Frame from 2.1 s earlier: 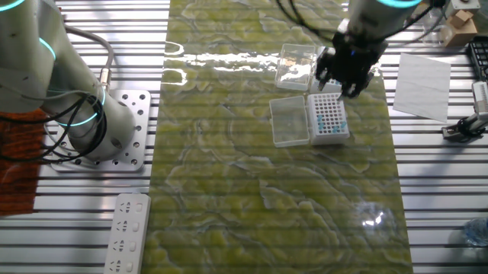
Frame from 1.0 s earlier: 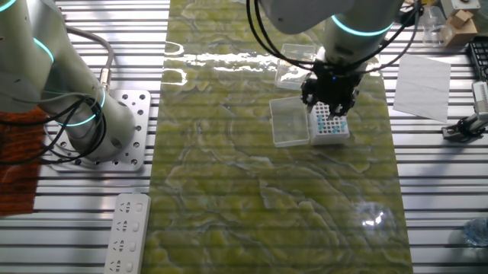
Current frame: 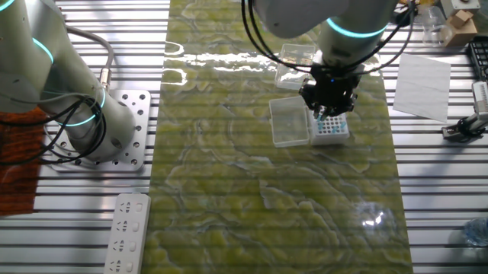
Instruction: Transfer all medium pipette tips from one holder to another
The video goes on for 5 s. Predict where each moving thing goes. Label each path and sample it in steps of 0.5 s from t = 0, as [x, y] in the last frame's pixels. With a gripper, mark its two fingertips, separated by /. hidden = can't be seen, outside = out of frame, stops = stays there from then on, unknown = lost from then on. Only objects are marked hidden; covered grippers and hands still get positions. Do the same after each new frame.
blue pipette tip: [319, 123] [328, 111] [335, 92] [342, 71] [344, 63] [344, 64] [342, 67] [340, 69] [339, 71] stops
gripper: [319, 116]/[322, 117] [330, 105]/[333, 106] [338, 85]/[340, 87] [347, 63]/[349, 64] [347, 57]/[349, 58] [347, 59]/[349, 61] [346, 61]/[348, 62] [344, 62]/[346, 63] [343, 63]/[345, 65] [339, 64]/[349, 69] [334, 80]/[349, 88]

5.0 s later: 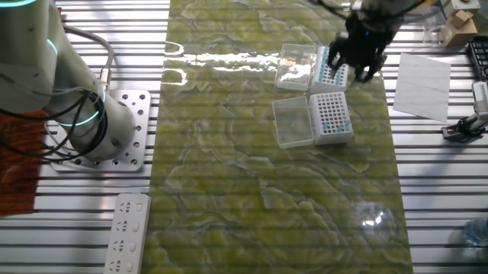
blue pipette tip: [325, 129] [325, 129] [325, 129] [325, 129] [325, 129] [324, 129] [329, 119] [335, 103] [343, 70] [346, 54] [346, 54]
gripper: [334, 80]/[349, 88] [322, 102]/[338, 108] [319, 111]/[335, 117] [317, 118]/[333, 123] [316, 123]/[329, 126] [320, 125]/[327, 127] [330, 117]/[333, 117] [336, 95]/[339, 96] [345, 64]/[347, 65] [350, 47]/[351, 48] [349, 48]/[351, 50]

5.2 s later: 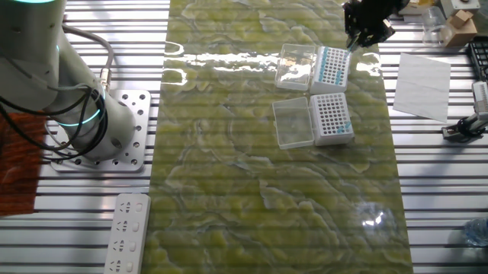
blue pipette tip: [346, 54] [345, 58] [344, 59] [343, 60] [341, 63] [340, 66] stops
gripper: [350, 49]/[351, 51] [348, 53]/[350, 55] [347, 55]/[349, 56] [345, 56]/[347, 57] [344, 58]/[345, 60] [341, 63]/[354, 71] [340, 94]/[354, 102] [338, 108]/[353, 116] [339, 116]/[354, 123] [339, 118]/[355, 125] [343, 122]/[350, 124]

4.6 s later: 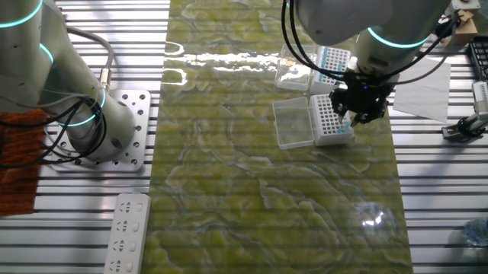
blue pipette tip: [346, 126] [349, 121] [351, 116] [353, 105] [354, 72] [351, 43] [350, 40] [347, 46] [345, 49] stops
gripper: [339, 119]/[355, 125] [343, 122]/[350, 124] [348, 121]/[350, 122] [353, 107]/[355, 108] [358, 73]/[360, 74] [353, 40]/[355, 42] [351, 35]/[352, 37] [351, 41]/[352, 42] [346, 46]/[348, 48] stops

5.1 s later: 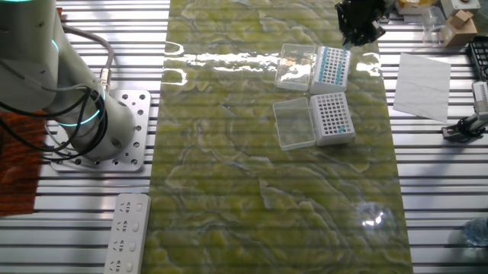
blue pipette tip: [343, 49] [342, 52] [341, 55] [341, 57] [341, 58] [340, 60] [340, 61] [340, 61] [340, 61] [340, 61] hidden
gripper: [345, 46]/[347, 48] [343, 48]/[344, 49] [343, 49]/[344, 51] [343, 51]/[344, 52] [341, 49]/[347, 54] [342, 60]/[355, 69] [339, 92]/[354, 100] [334, 112]/[350, 119] [332, 120]/[348, 126] [331, 123]/[347, 128] [331, 125]/[347, 128]

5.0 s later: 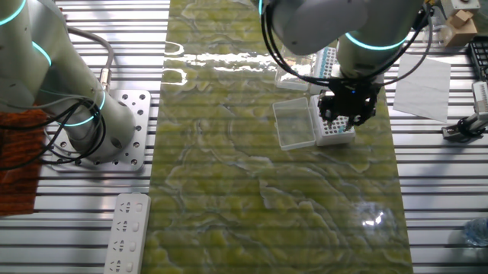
blue pipette tip: [340, 132] [339, 132] [341, 116] [344, 91] [347, 66] [348, 42] [346, 34] [345, 30] [343, 38] [342, 41] [340, 42]
gripper: [331, 125]/[347, 128] [337, 126]/[341, 127] [342, 123]/[344, 123] [350, 102]/[352, 103] [352, 65]/[354, 67] [347, 31]/[349, 32] [344, 20]/[346, 21] [347, 26]/[349, 27] [345, 33]/[347, 34] [343, 36]/[344, 37] [341, 35]/[343, 36]

